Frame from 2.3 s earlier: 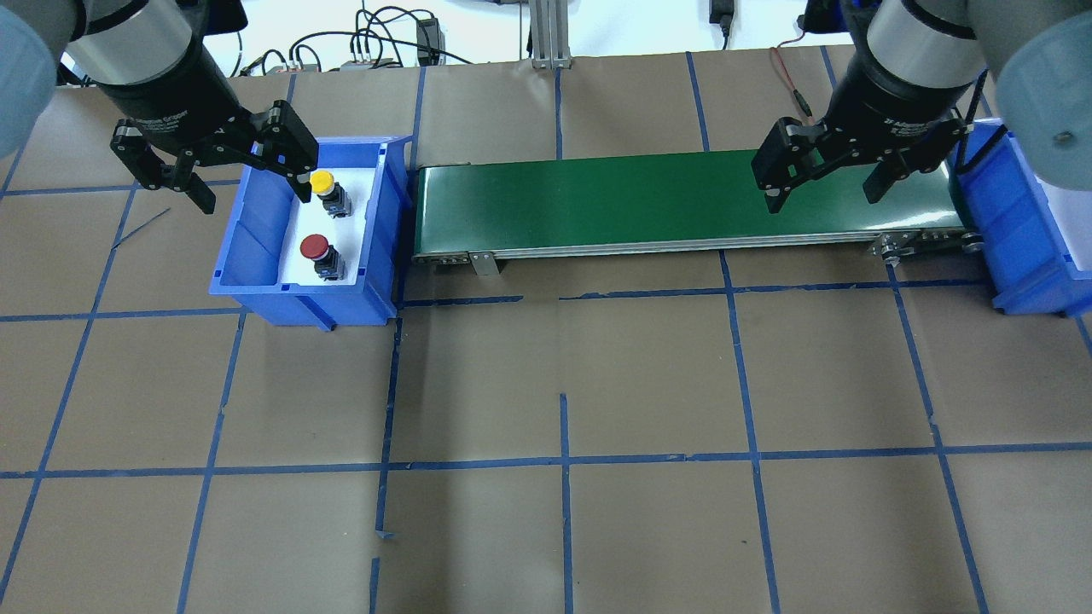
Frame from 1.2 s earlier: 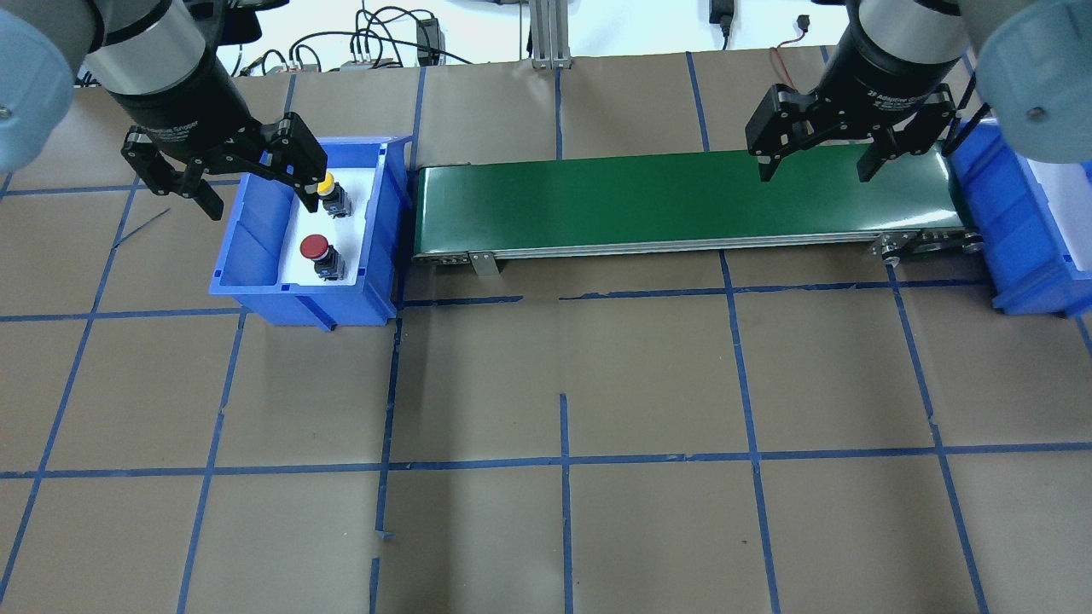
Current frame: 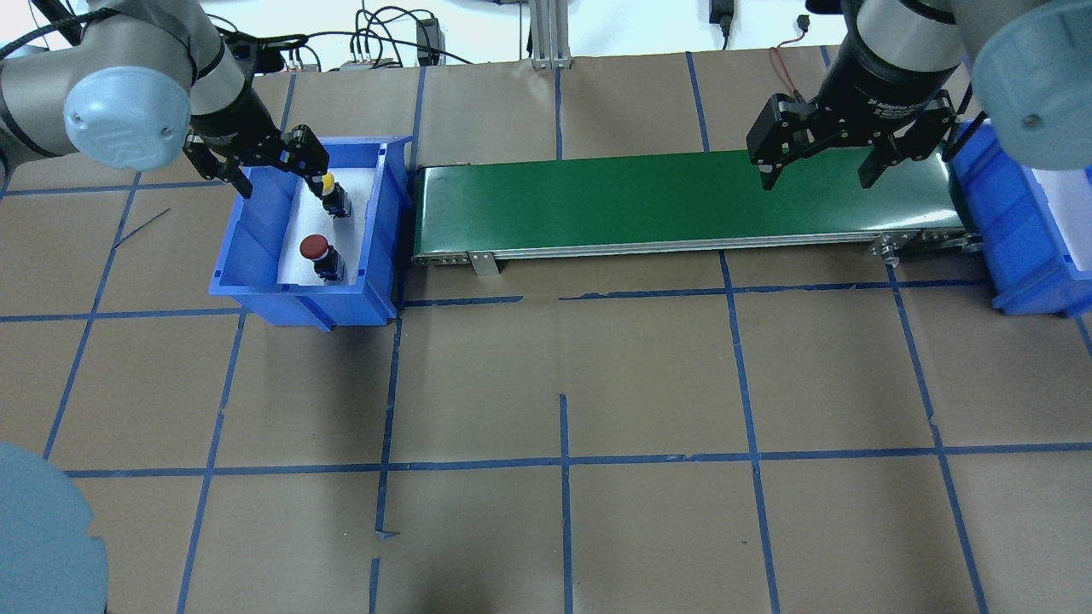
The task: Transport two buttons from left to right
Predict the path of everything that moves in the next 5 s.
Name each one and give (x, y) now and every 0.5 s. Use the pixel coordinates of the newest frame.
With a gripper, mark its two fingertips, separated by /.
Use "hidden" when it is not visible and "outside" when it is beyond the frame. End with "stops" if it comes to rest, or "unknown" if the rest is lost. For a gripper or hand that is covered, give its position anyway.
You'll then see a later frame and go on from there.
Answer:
red push button: (321, 258) (321, 258) (321, 258) (321, 257) (319, 255) (321, 226) (325, 186) (382, 170) (451, 178) (455, 188) (457, 194)
robot's left gripper: (252, 192)/(317, 189) (270, 227)/(332, 223) (280, 248)/(341, 241) (287, 267)/(346, 258) (305, 269)/(341, 263) (305, 249)/(324, 246) (300, 196)/(321, 193) (390, 171)/(412, 169) (445, 190)/(465, 187) (449, 204)/(469, 202) (449, 205)/(472, 201)

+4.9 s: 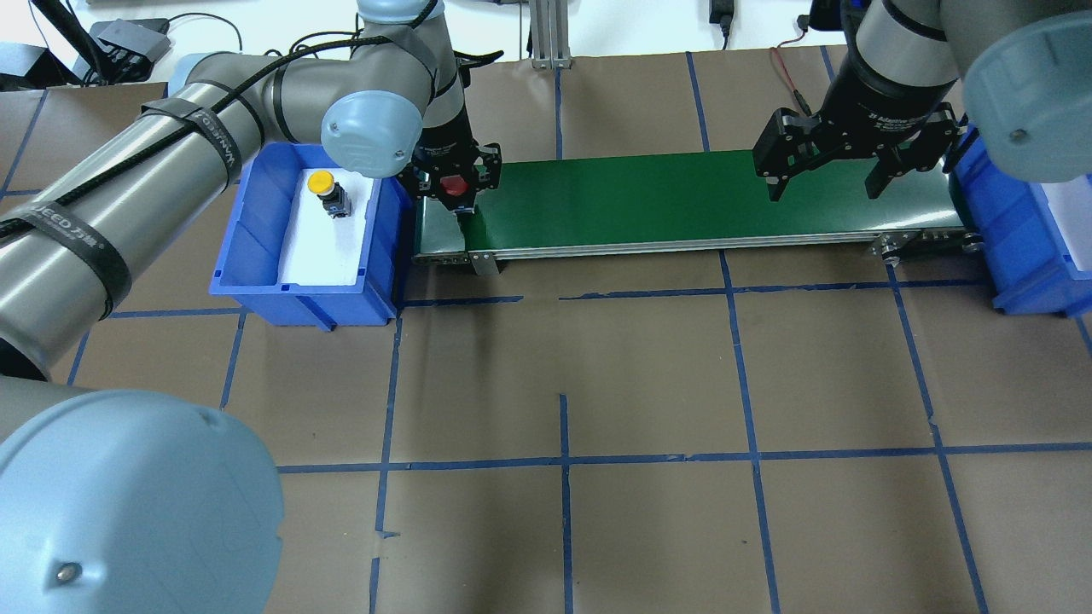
red push button: (457, 194) (457, 195) (463, 196) (472, 195) (481, 194) (489, 194) (498, 194) (507, 194) (517, 193) (527, 193) (536, 193)
yellow push button: (329, 193) (329, 193) (329, 193) (329, 193) (329, 193) (329, 193) (329, 193) (324, 188) (318, 184) (335, 177) (384, 172)
robot's left gripper: (449, 206)/(471, 202) (425, 183)/(478, 174) (362, 141)/(425, 124) (293, 145)/(355, 139) (278, 178)/(337, 173) (283, 189)/(340, 182) (291, 191)/(345, 182) (306, 190)/(340, 184) (305, 183)/(331, 179) (317, 171)/(346, 169) (370, 162)/(400, 160)

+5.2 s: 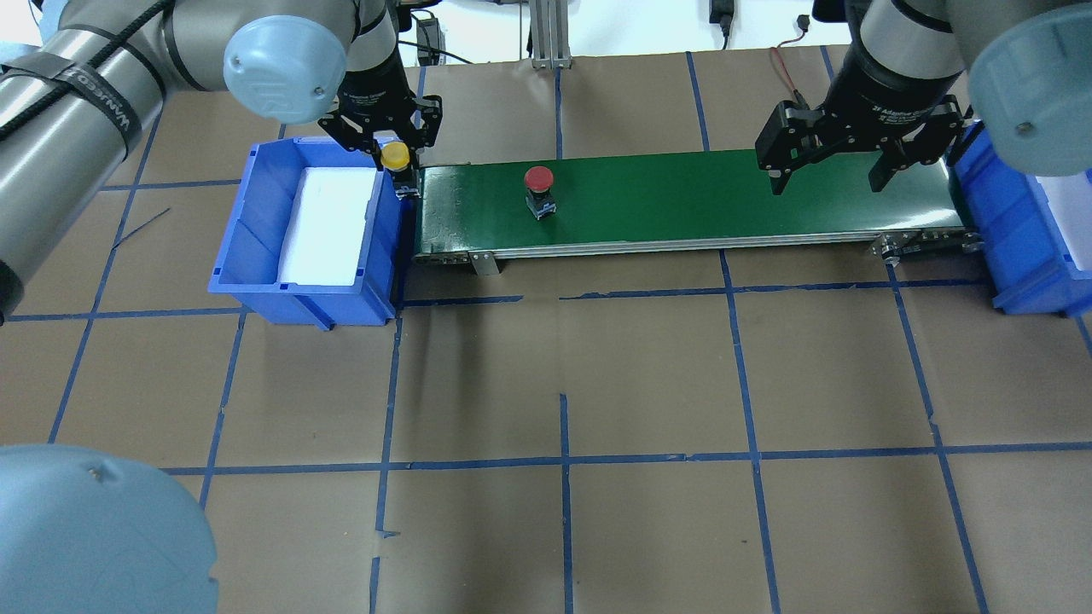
red push button: (539, 193) (549, 193) (561, 191) (569, 191) (579, 191) (589, 190) (598, 189) (608, 189) (618, 189) (627, 188) (639, 188)
yellow push button: (401, 171) (433, 177) (457, 187) (466, 188) (477, 188) (488, 188) (498, 187) (508, 186) (518, 186) (528, 186) (538, 184)
robot's left gripper: (383, 165)/(413, 162) (418, 175)/(447, 171) (441, 183)/(468, 179) (432, 181)/(477, 174) (395, 160)/(463, 151) (294, 180)/(372, 168) (228, 204)/(317, 193) (230, 195)/(317, 187) stops
robot's right gripper: (778, 188)/(869, 185) (781, 190)/(871, 187) (779, 191)/(870, 188) (776, 193)/(866, 191) (776, 195)/(865, 192) (775, 193)/(865, 190) (774, 187)/(862, 185) (783, 162)/(872, 156) (858, 139)/(937, 114) (869, 156)/(918, 115) (862, 181)/(898, 137)

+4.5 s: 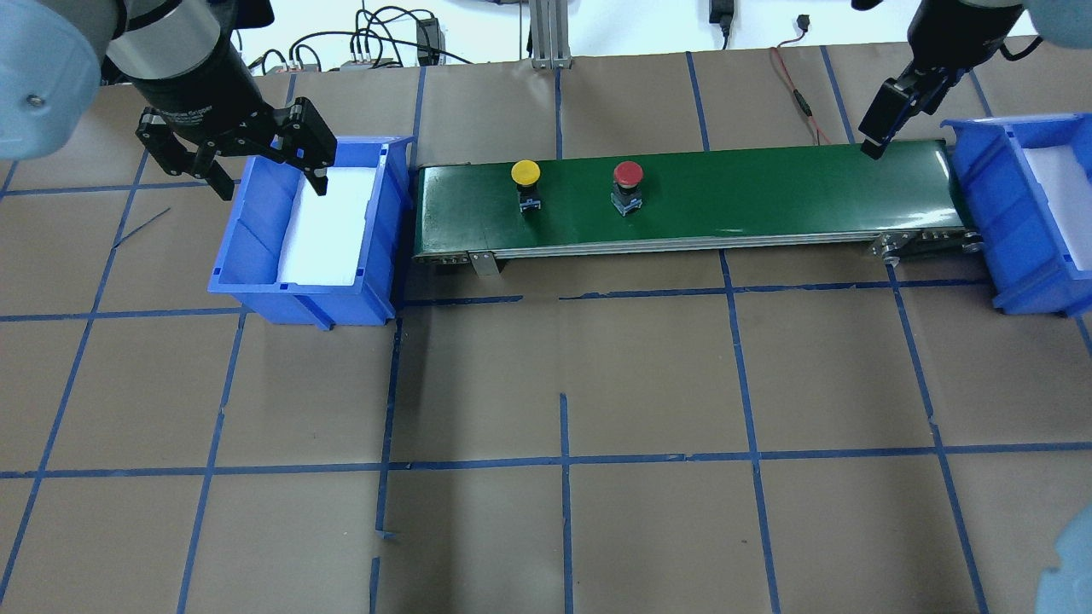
red push button: (626, 188) (638, 188) (649, 188) (659, 186) (668, 186) (677, 186) (686, 185) (696, 184) (705, 184) (715, 184) (724, 183)
yellow push button: (527, 186) (538, 184) (547, 184) (556, 184) (565, 183) (575, 182) (585, 182) (595, 181) (604, 181) (614, 181) (624, 181)
robot's right gripper: (870, 154)/(921, 113) (862, 180)/(899, 136) (868, 190)/(892, 141) (871, 193)/(889, 142) (872, 193)/(887, 141) (867, 194)/(881, 143) (866, 195)/(880, 145) (866, 196)/(880, 145) (868, 193)/(883, 142) (869, 193)/(883, 142) (885, 178)/(892, 126)

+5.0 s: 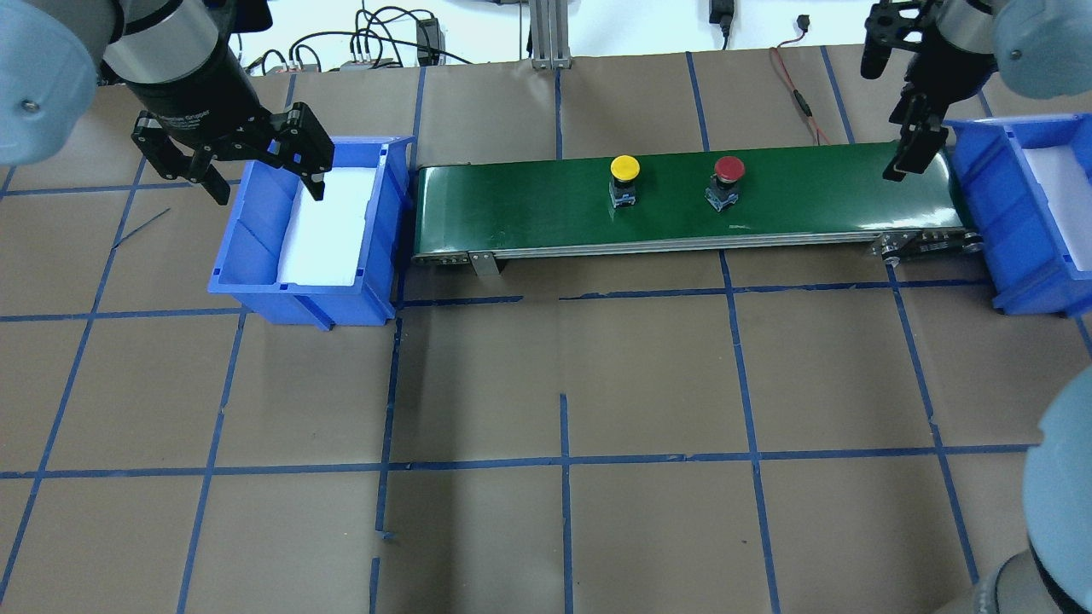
red push button: (725, 182) (735, 182) (744, 182) (754, 182) (762, 182) (771, 181) (780, 181) (789, 180) (799, 179) (809, 179) (818, 179)
yellow push button: (625, 181) (633, 180) (642, 180) (651, 179) (661, 178) (670, 178) (680, 177) (688, 177) (697, 177) (706, 176) (715, 176)
robot's right gripper: (889, 177)/(896, 124) (916, 169)/(912, 117) (912, 178)/(904, 127) (913, 178)/(905, 127) (916, 177)/(906, 125) (916, 179)/(902, 128) (914, 182)/(899, 131) (914, 185)/(899, 135) (915, 189)/(900, 139) (911, 188)/(895, 138) (896, 196)/(881, 146)

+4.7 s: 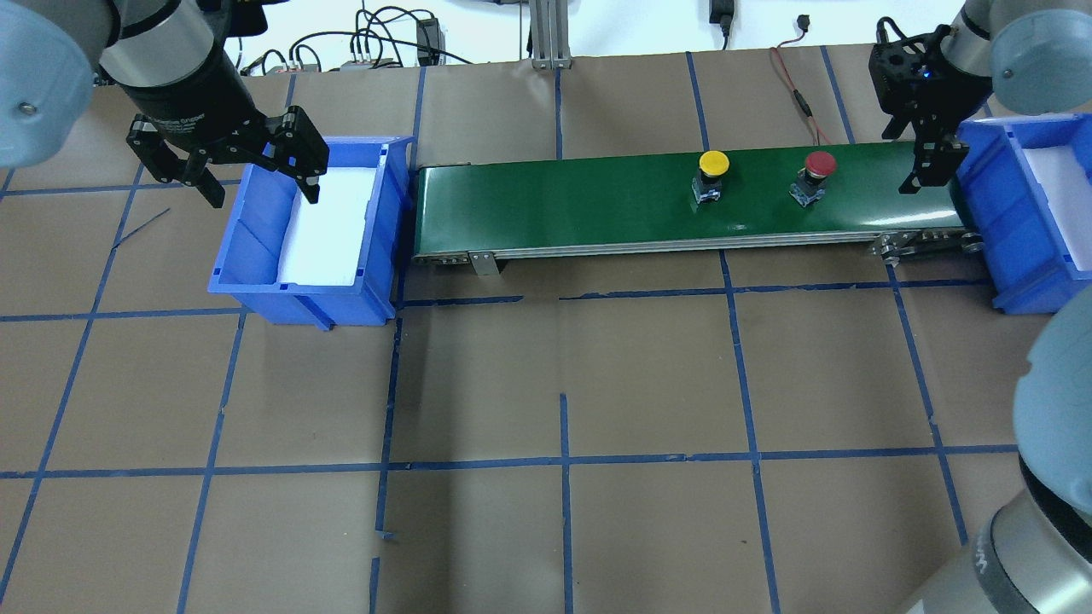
red push button: (814, 179) (823, 178) (832, 177) (842, 177) (850, 177) (856, 173) (925, 146) (1052, 105) (1090, 160) (1087, 199) (1085, 210)
yellow push button: (710, 176) (720, 176) (729, 175) (738, 174) (748, 174) (758, 173) (768, 172) (778, 172) (787, 171) (796, 171) (805, 170)
robot's right gripper: (906, 189)/(890, 139) (886, 195)/(865, 144) (878, 185)/(846, 138) (877, 183)/(842, 136) (872, 189)/(838, 144) (868, 188)/(843, 154) (882, 162)/(865, 140) (1046, 110)/(1033, 83) outside outside/(1090, 195) outside

